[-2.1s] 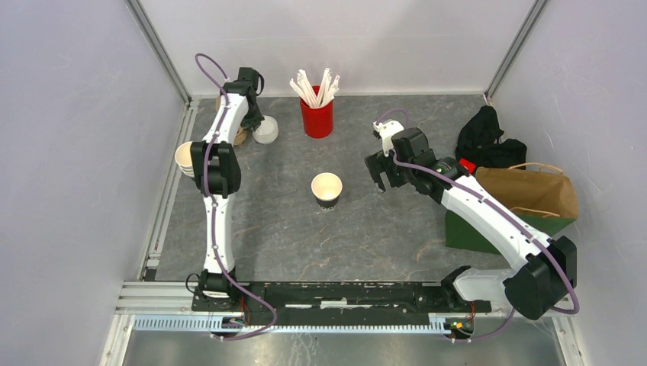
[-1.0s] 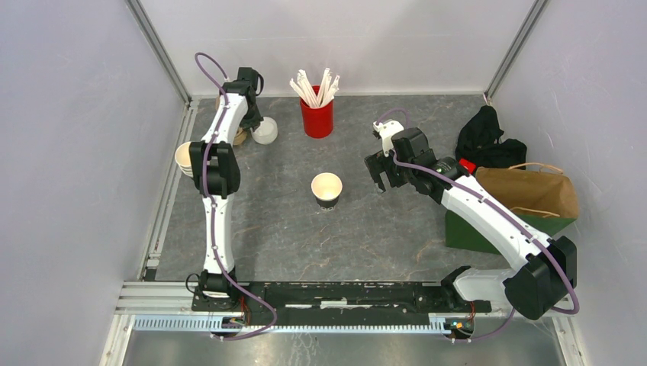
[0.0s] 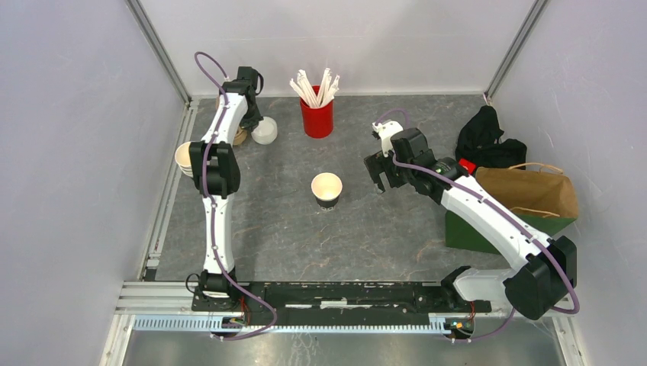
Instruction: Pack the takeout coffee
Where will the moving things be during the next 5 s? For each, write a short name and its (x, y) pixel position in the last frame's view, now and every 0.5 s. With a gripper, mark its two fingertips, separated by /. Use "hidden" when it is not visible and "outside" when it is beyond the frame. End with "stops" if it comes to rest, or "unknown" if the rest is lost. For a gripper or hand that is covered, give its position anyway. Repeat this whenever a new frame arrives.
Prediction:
white plastic cup lid: (264, 127) (259, 120) (274, 106) (307, 93) (328, 85) (338, 85) (342, 91) (346, 96) (349, 99) (352, 103) (351, 114)
robot's left gripper: (251, 130)/(251, 130) (242, 108)/(242, 108) (253, 115)/(253, 115) (304, 85)/(304, 85) (337, 91)/(337, 91) (338, 92)/(338, 92) (346, 97)/(346, 97) (348, 99)/(348, 99) (349, 103)/(349, 103) (345, 114)/(343, 103) (328, 119)/(327, 108)
robot's right gripper: (374, 181)/(400, 167) (374, 181)/(400, 167) (368, 178)/(393, 163) (340, 127)/(358, 109) (337, 88)/(346, 84) (347, 84)/(357, 83) (342, 94)/(353, 91) (342, 99)/(356, 98) (342, 99)/(356, 98) (344, 102)/(357, 102) (344, 113)/(356, 116)

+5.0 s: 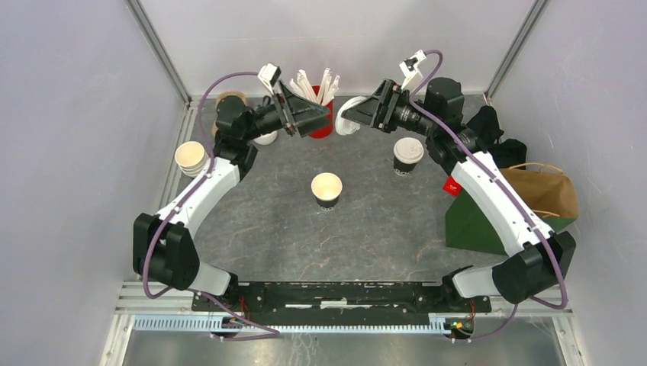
white plastic cup lid: (351, 115) (350, 116) (349, 117) (347, 119) (347, 120) (350, 122) (350, 124) (354, 132) (342, 170) (323, 179) (327, 184)
robot's left gripper: (330, 120)/(329, 110) (341, 123)/(342, 122) (342, 121)/(342, 121) (345, 117)/(345, 117) (345, 117)/(345, 117) (347, 120)/(347, 120) (348, 121)/(348, 121) (331, 129)/(340, 123) (293, 185)/(311, 175) (266, 197)/(287, 185) (247, 189)/(270, 176)
robot's right gripper: (344, 114)/(356, 117) (342, 114)/(352, 119) (343, 115)/(355, 122) (349, 116)/(362, 123) (347, 114)/(360, 125) (347, 112)/(360, 126) (347, 113)/(358, 126) (349, 121)/(363, 130) (339, 169)/(358, 158) (307, 179)/(324, 159) (316, 187)/(332, 167)

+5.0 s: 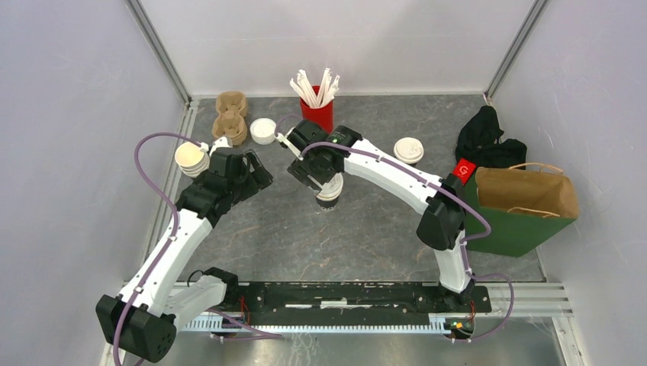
robot's left gripper: (247, 190)/(270, 176) (246, 191)/(268, 177) (247, 191)/(269, 178) (249, 189)/(271, 176) (249, 189)/(271, 176) (251, 189)/(273, 176) (271, 185)/(292, 174) (306, 189)/(319, 179) (316, 188)/(325, 181) stops
robot's right gripper: (316, 188)/(332, 168) (317, 192)/(333, 173) (318, 190)/(335, 171) (320, 187)/(338, 168) (318, 188)/(336, 169) (319, 186)/(337, 168) (321, 181)/(342, 164) (343, 183)/(357, 180) (341, 182)/(351, 182) (343, 187)/(354, 187) (337, 189)/(346, 188)

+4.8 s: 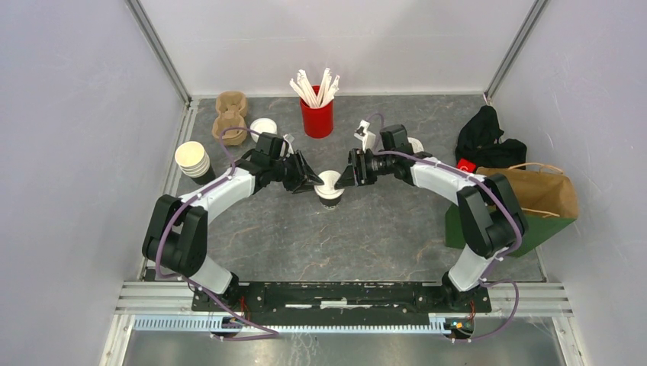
robot's left gripper: (316, 187)/(322, 183) (307, 187)/(321, 176) (309, 183)/(313, 180) (311, 187)/(314, 184) (312, 188)/(316, 185) (313, 186)/(316, 183) (305, 170)/(318, 162) (312, 189)/(324, 181) (315, 188)/(323, 182) (317, 186)/(323, 182) (314, 183)/(327, 175)
robot's right gripper: (336, 186)/(346, 185) (340, 185)/(352, 185) (345, 180)/(351, 180) (342, 187)/(348, 188) (343, 189)/(349, 191) (343, 186)/(349, 188) (345, 170)/(357, 171) (335, 158)/(345, 161) (336, 166)/(343, 168) (343, 177)/(348, 180) (345, 176)/(354, 180)

